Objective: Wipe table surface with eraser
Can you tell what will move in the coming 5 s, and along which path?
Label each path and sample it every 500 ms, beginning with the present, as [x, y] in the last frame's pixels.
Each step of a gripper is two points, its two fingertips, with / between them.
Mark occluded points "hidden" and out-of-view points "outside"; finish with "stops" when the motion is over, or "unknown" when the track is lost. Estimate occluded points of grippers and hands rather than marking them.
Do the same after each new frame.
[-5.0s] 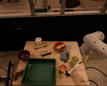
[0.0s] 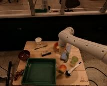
robot's right gripper: [60, 54]/[59, 44] [58, 54]/[57, 44] [56, 54]/[55, 44] [55, 54]/[54, 44] [54, 55]/[53, 45] [52, 55]/[52, 46] [52, 56]/[51, 47] [51, 57]/[51, 47] [50, 57]/[48, 48] [48, 58]/[45, 49] [47, 57]/[45, 50]

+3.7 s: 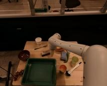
black and tan eraser: [46, 53] [46, 53] [46, 53] [46, 53] [46, 53] [46, 53] [44, 52] [44, 53] [47, 54] [47, 53] [46, 51]
robot's right gripper: [51, 57]/[50, 47] [49, 57]/[46, 48] [48, 58]/[45, 49] [47, 56]/[45, 51] [46, 54]/[46, 54] [48, 52]/[48, 52] [46, 51]/[46, 51] [42, 53]/[42, 53] [47, 55]/[47, 55] [48, 52]/[48, 52] [44, 53]/[43, 52]

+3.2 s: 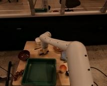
black and tan eraser: [44, 52] [43, 54] [49, 54] [46, 52] [47, 52] [48, 52] [48, 53] [45, 53] [43, 56] [50, 56] [49, 54]
robot's right gripper: [43, 52]/[43, 51] [43, 54]/[43, 54] [48, 54]/[48, 54] [46, 51]/[46, 51] [43, 54]/[43, 54] [47, 57]/[46, 57] [48, 53]/[48, 53] [44, 53]/[44, 52] [43, 56]/[43, 56] [49, 57]/[49, 56] [48, 53]/[48, 52]

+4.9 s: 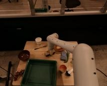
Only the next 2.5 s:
black and tan eraser: [50, 53] [46, 54] [45, 56] [48, 55] [48, 54] [44, 55]
robot's right gripper: [49, 53]/[49, 53] [44, 53]/[44, 52] [44, 57]/[44, 57] [49, 56]/[49, 56] [48, 53]/[48, 52] [43, 53]/[42, 53]

